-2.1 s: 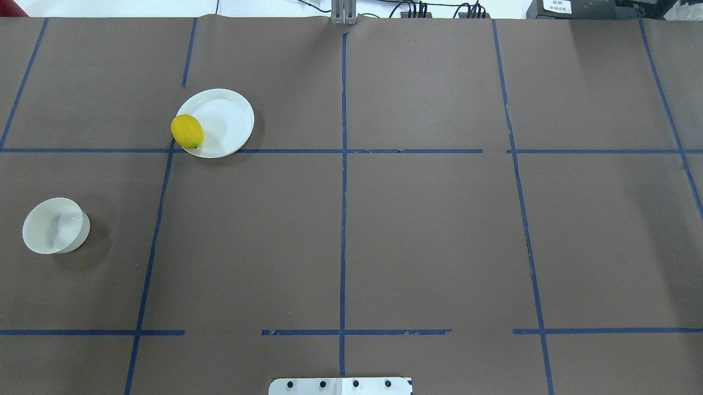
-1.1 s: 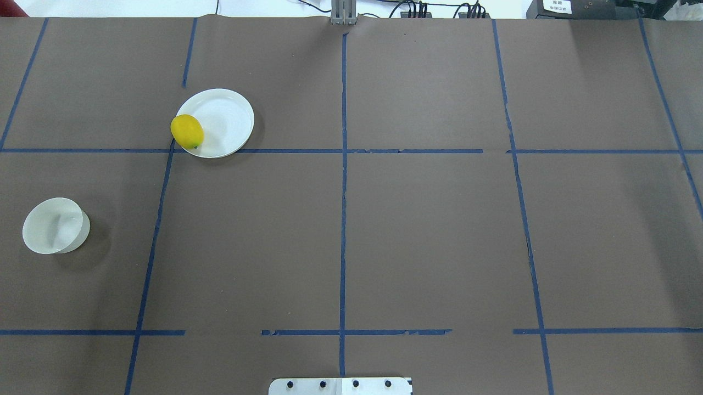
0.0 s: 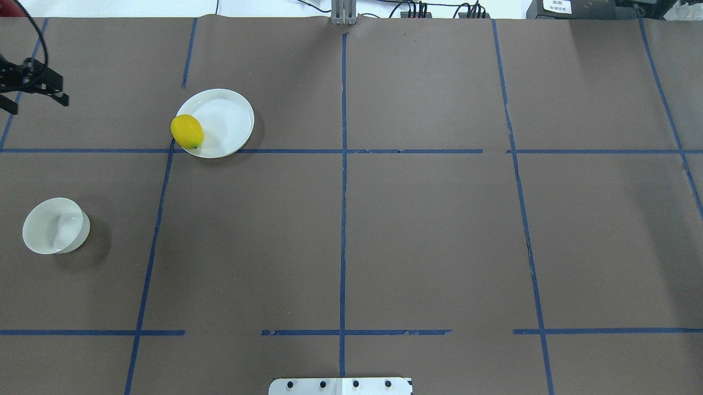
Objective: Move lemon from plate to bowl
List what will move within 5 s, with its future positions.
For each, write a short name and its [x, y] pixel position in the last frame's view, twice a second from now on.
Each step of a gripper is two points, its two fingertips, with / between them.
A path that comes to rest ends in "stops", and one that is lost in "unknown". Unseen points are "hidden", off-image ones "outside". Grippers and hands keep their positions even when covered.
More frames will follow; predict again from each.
yellow lemon: [187, 132] [187, 132] [187, 132] [187, 132] [188, 132] [175, 121] [150, 100] [113, 110] [38, 172] [28, 199] [36, 220]
robot's left gripper: [15, 109]/[62, 103] [118, 129]/[162, 119] [154, 133]/[193, 121] [168, 139]/[205, 126] [172, 139]/[205, 127] [175, 135]/[201, 125] [144, 104]/[173, 97] [85, 118]/[117, 118] [22, 167]/[55, 169] [20, 201]/[52, 201] [26, 214]/[57, 214]

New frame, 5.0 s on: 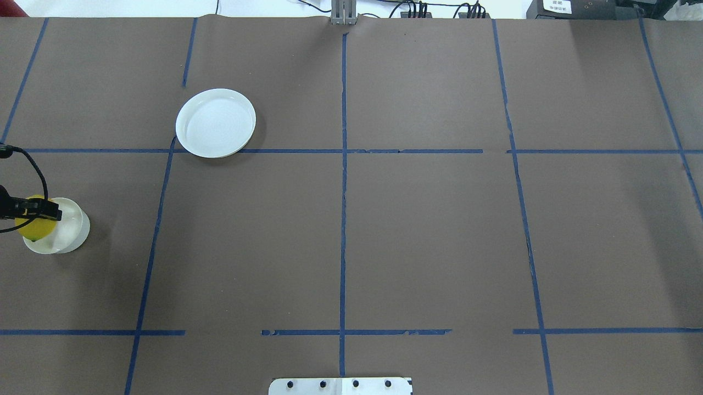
yellow lemon: [36, 221] [43, 223] stops
robot's left gripper: [26, 215]/[57, 215] [22, 217]/[63, 218] [22, 221]/[64, 223] outside outside outside outside outside stops

